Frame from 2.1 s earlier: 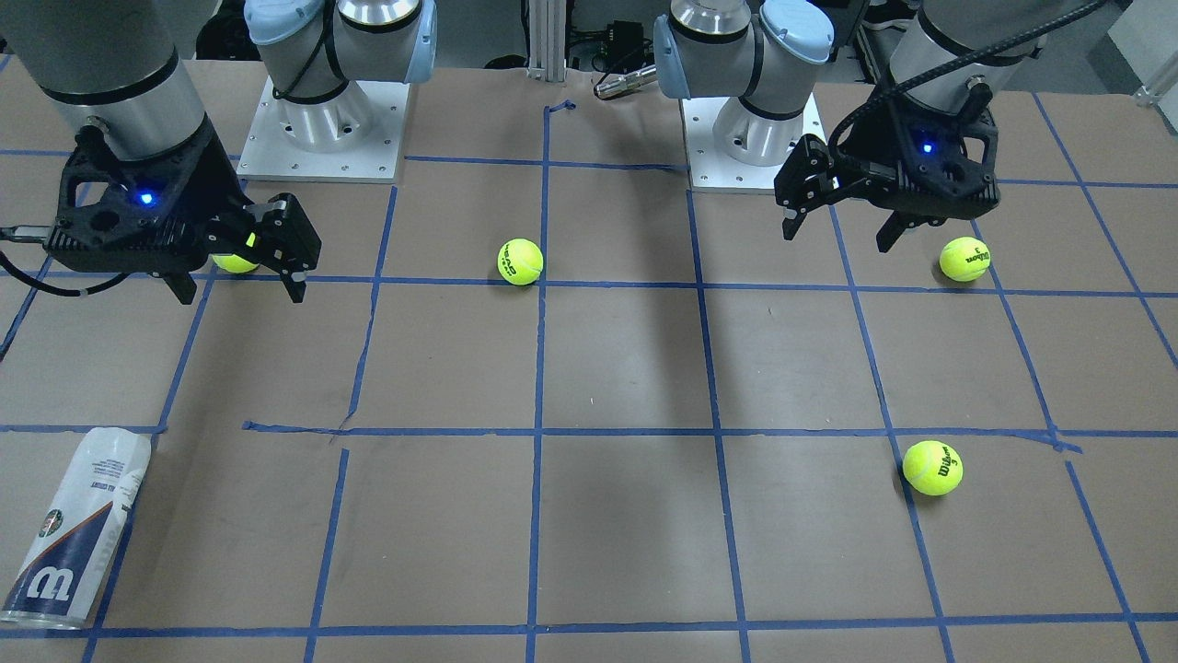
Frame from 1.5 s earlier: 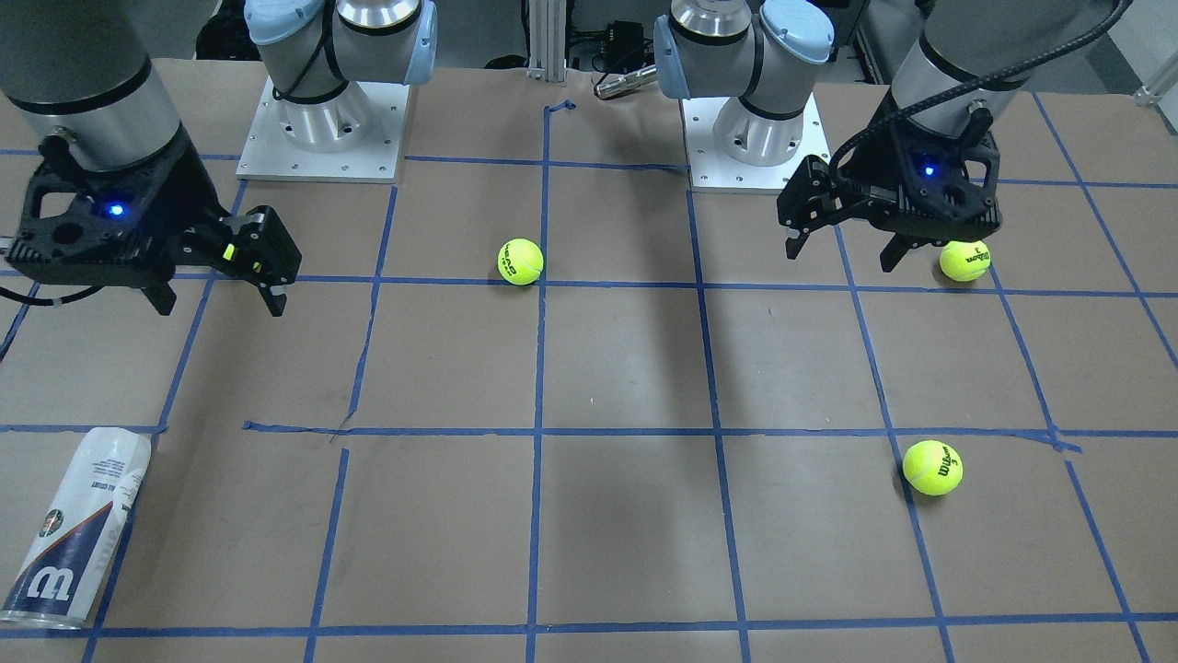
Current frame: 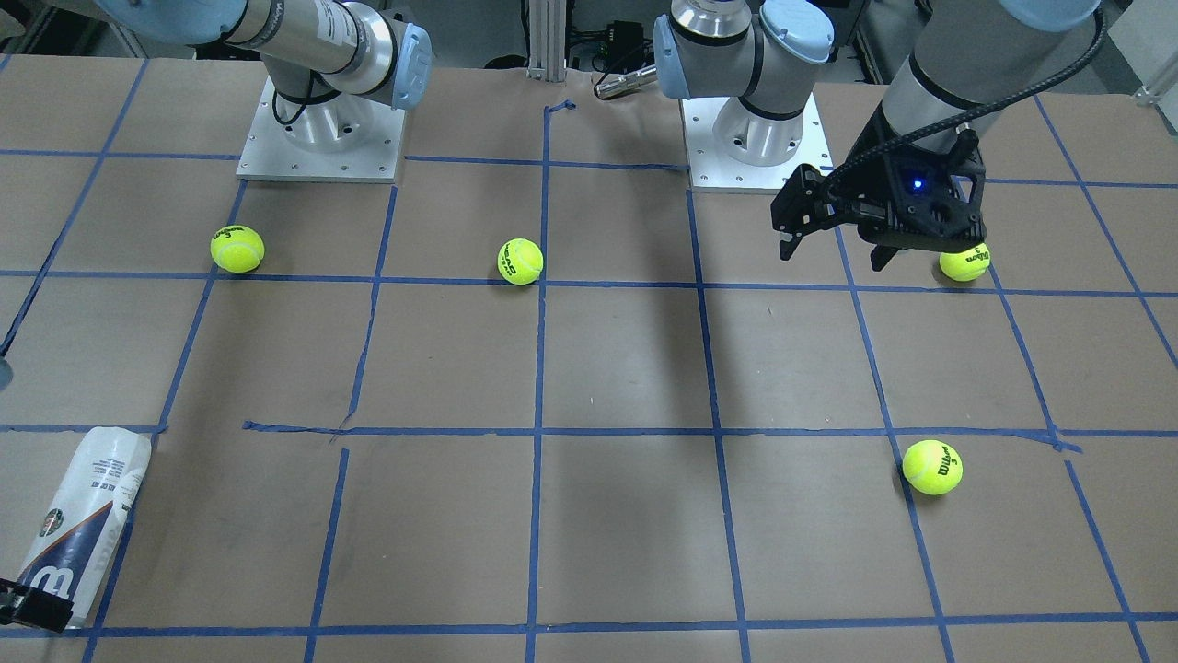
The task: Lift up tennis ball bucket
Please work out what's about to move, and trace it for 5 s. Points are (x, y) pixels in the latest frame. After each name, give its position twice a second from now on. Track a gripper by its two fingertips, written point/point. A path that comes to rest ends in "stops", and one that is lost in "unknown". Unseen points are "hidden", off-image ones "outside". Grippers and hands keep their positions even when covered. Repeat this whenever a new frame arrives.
white and blue tennis ball can: (79, 527) (79, 527) (79, 527) hidden hidden hidden (404, 494) (425, 490) (446, 486) stops
robot's left gripper: (869, 264)/(786, 255) (866, 274)/(785, 265) (868, 274)/(786, 266) (861, 276)/(781, 267) (866, 279)/(786, 270) (881, 291)/(799, 283) (874, 308)/(794, 302) (877, 320)/(799, 315) (879, 330)/(801, 325) (877, 332)/(799, 327) (876, 352)/(797, 347)
robot's right gripper: (61, 622)/outside (89, 617)/(12, 604) (85, 612)/(18, 608) (166, 593)/(90, 602) (385, 518)/(323, 561) (484, 475)/(463, 534) (500, 468)/(495, 523) (521, 456)/(516, 509) (523, 451)/(516, 512) (526, 444)/(519, 511) (455, 415)/(431, 489)

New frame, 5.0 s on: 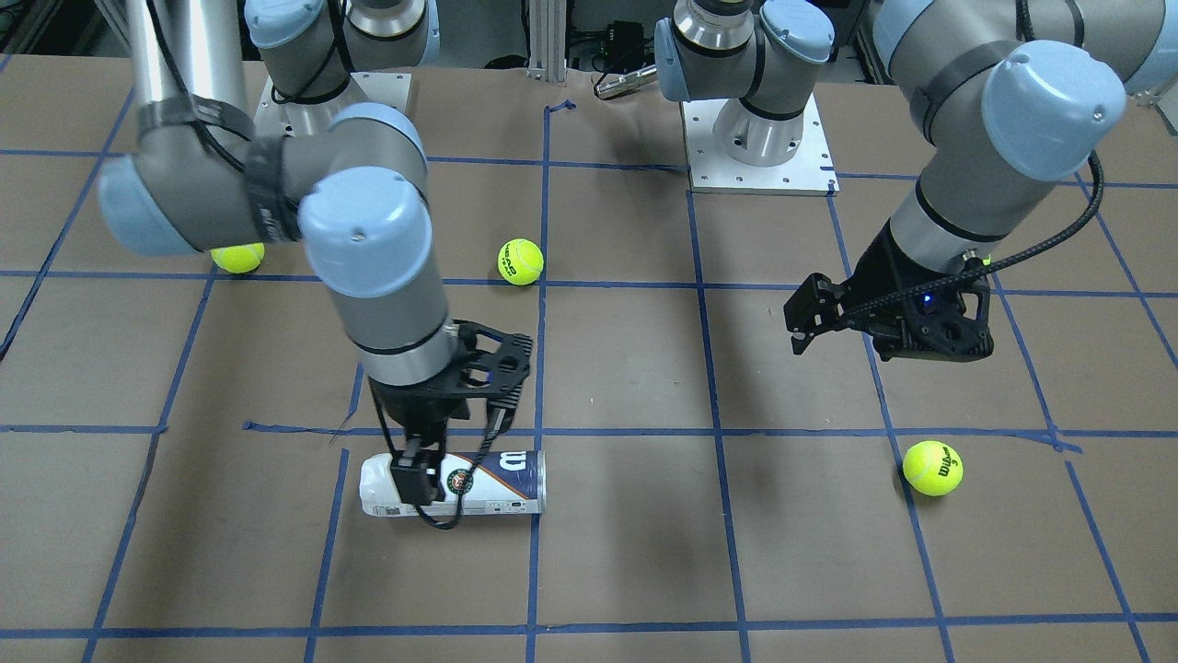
white and blue tennis ball can: (453, 484) (453, 484) (453, 484) (453, 484) (453, 484) (453, 484) (449, 492) (445, 503) (562, 530) (683, 552) (657, 527)
robot's left gripper: (876, 351)/(797, 346) (810, 386)/(735, 384) (697, 437)/(627, 430) (616, 466)/(550, 457) (564, 478)/(502, 470) (536, 478)/(480, 468) (500, 474)/(486, 473) (504, 491)/(494, 493) (606, 510)/(601, 512) (691, 531)/(685, 531) (644, 501)/(638, 500)
robot's right gripper: (461, 417)/(439, 491) (334, 352)/(259, 419) (306, 316)/(200, 336) (292, 288)/(192, 279) (260, 280)/(157, 262) (260, 281)/(157, 264) (286, 283)/(188, 270) (290, 283)/(191, 271) (298, 284)/(199, 273) (303, 278)/(205, 269) (311, 279)/(213, 272)

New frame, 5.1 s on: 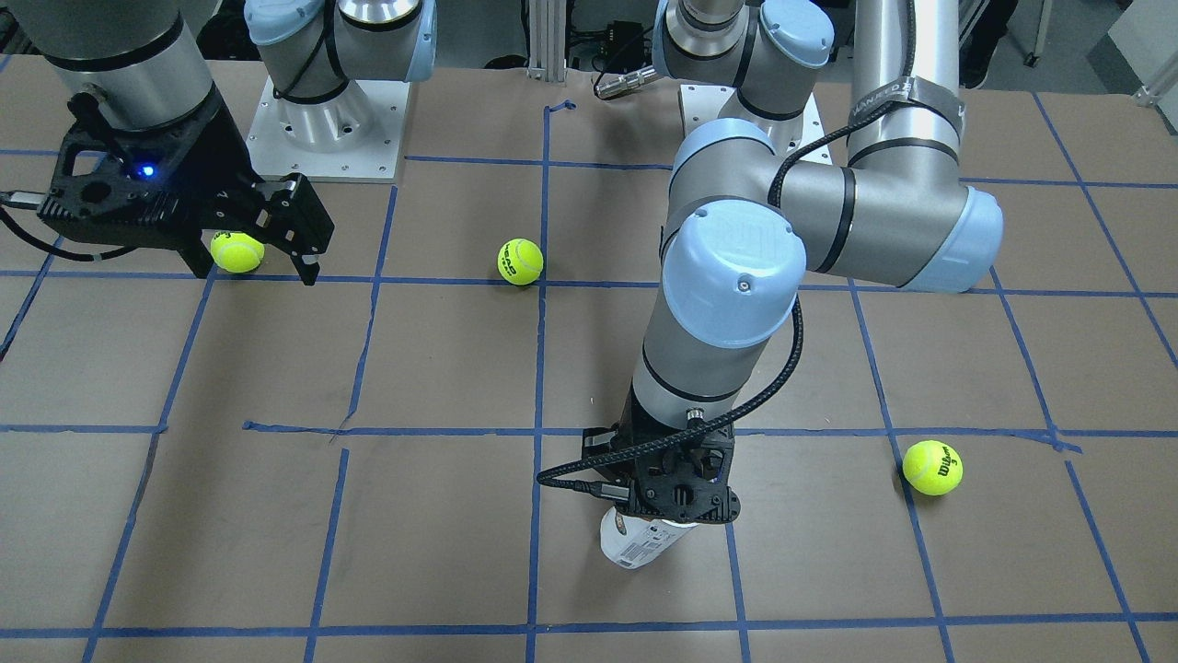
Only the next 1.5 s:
robot's left gripper: (642, 495)/(637, 494) (647, 481)/(626, 480) (713, 442)/(622, 434) (875, 404)/(774, 393)

